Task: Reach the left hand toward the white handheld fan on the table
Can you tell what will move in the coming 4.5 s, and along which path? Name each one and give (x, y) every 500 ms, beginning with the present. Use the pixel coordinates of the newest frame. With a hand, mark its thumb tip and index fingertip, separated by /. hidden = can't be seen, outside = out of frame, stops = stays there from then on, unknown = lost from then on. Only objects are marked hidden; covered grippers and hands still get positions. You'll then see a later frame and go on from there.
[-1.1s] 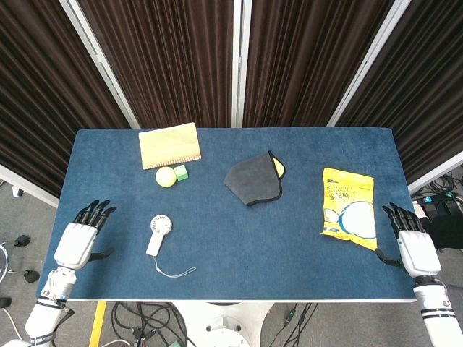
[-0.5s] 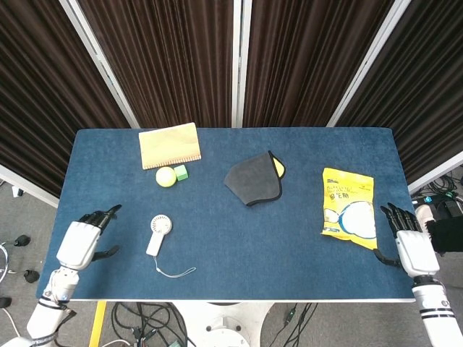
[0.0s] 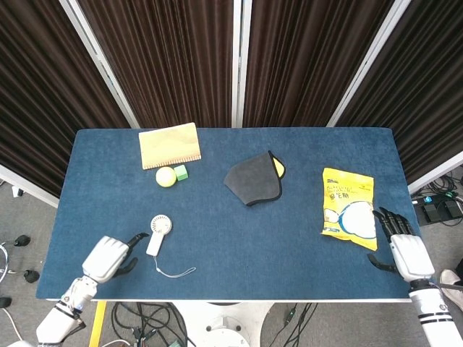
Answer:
left robot hand: (137, 259)/(148, 234) (144, 261)/(157, 238) (145, 258)/(157, 236) (144, 258)/(157, 236) (144, 258)/(157, 236) (144, 257)/(157, 236) (145, 257)/(157, 236) (146, 257)/(158, 235) (140, 248)/(151, 225) (126, 232)/(135, 207)

